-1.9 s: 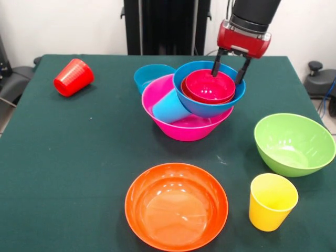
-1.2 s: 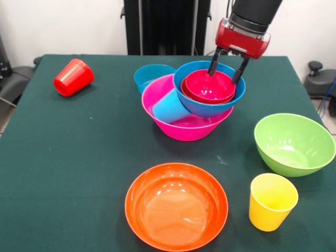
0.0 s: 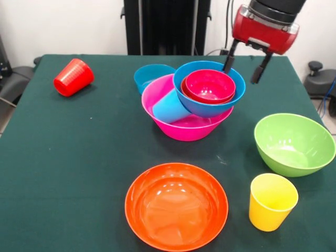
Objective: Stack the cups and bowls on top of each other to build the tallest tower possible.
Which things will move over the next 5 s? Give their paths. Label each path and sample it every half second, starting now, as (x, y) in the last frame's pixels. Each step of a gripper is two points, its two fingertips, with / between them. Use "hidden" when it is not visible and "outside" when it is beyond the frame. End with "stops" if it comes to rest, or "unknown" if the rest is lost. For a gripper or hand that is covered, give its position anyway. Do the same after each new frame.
green bowl: (295, 145) (295, 145) (295, 145) (295, 145) (295, 145) (295, 145) (295, 145) (294, 144) (292, 137) (290, 122) (299, 123)
gripper: (256, 85)/(235, 77) (277, 98)/(254, 92) (276, 115)/(253, 110) (273, 120)/(252, 116) (288, 120)/(267, 118) (278, 126)/(258, 126) (265, 129)/(247, 130) (267, 131)/(250, 133) (269, 135)/(252, 137) (265, 134)/(252, 136) (267, 122)/(267, 122)

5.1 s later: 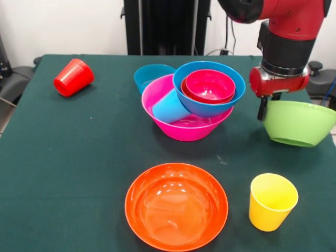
green bowl: (300, 123) (299, 118) (306, 95) (314, 64) (300, 37) (256, 29) (221, 34) (211, 45) (224, 59) (228, 65) (224, 66)
gripper: (267, 120)/(267, 120) (265, 115)/(265, 115) (274, 89)/(274, 89) (282, 56)/(282, 56) (268, 31)/(268, 31) (207, 27)/(207, 27) (179, 31)/(179, 31) (179, 45)/(179, 45) (195, 60)/(195, 60) (201, 69)/(201, 69) (195, 69)/(195, 69)

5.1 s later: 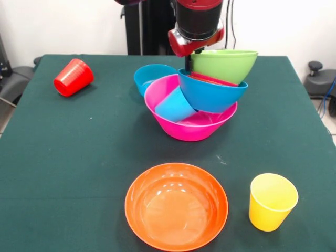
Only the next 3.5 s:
green bowl: (223, 67) (220, 67) (215, 65) (213, 63) (213, 62) stops
gripper: (195, 69)/(195, 69) (190, 66)/(190, 66) (184, 61)/(184, 61) (182, 58)/(182, 58) (188, 54)/(172, 60) (187, 55)/(170, 60) (184, 52)/(166, 58) (179, 41)/(159, 47)

